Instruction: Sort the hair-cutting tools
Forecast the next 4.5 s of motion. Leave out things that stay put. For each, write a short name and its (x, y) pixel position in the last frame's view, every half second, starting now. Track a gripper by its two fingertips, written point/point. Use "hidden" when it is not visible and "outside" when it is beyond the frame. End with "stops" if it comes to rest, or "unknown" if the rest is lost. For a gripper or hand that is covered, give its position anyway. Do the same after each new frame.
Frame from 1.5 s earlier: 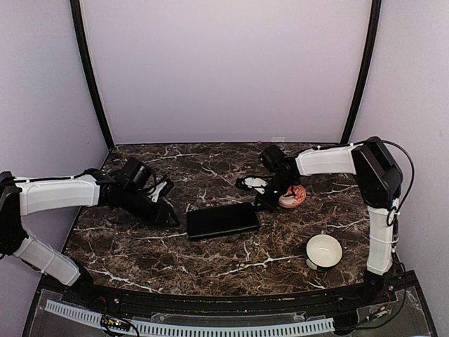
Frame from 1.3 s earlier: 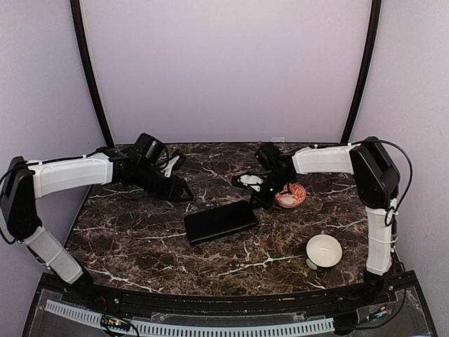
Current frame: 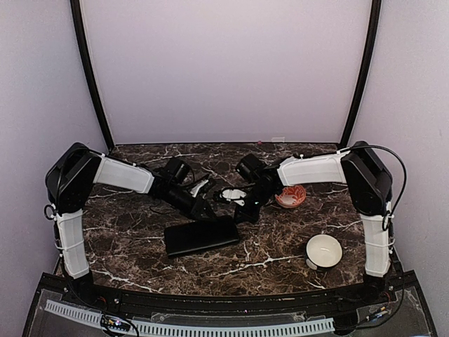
black zippered pouch: (202, 237) (204, 239) (205, 239) (206, 239) (208, 239) stops
robot's left gripper: (213, 220)/(216, 220) (214, 219)/(214, 219) (213, 221)/(213, 221) (204, 214)/(211, 216) (214, 243)/(221, 257) (224, 237)/(228, 249) (228, 237)/(232, 246) (227, 234)/(233, 246) (191, 195)/(214, 217) (142, 150)/(172, 159)
robot's right gripper: (235, 222)/(235, 222) (237, 223)/(237, 223) (252, 229)/(253, 229) (253, 232)/(253, 232) (253, 232)/(253, 232) (253, 232)/(253, 232) (261, 241)/(261, 241) (263, 248)/(264, 241) (280, 211)/(287, 194) (310, 163)/(332, 153)

